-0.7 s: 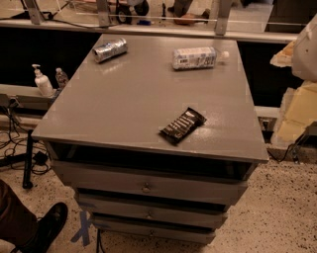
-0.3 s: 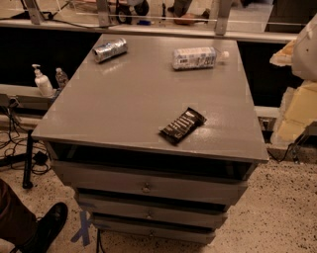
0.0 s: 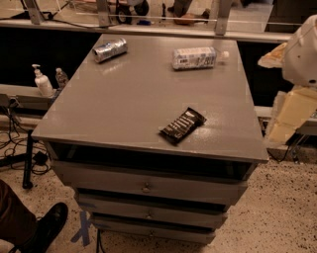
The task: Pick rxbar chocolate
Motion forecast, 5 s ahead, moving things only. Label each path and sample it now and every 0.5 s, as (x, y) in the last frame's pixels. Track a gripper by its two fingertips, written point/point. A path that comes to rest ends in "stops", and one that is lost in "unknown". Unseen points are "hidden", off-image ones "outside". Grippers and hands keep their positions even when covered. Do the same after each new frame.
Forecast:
black rxbar chocolate bar: (183, 126) (183, 126) (183, 126) (183, 126) (183, 126) (183, 126) (182, 124) (182, 121) (182, 118) (182, 113) (182, 102)
robot gripper: (259, 63)/(268, 145) (227, 73)/(243, 147) (207, 81)/(222, 148) (194, 88)/(207, 148) (187, 91)/(196, 147) (184, 102)/(190, 140) (185, 108)/(189, 134) (187, 112)/(189, 128) (188, 111)/(190, 122) (190, 105)/(191, 116) (190, 94)/(191, 106)

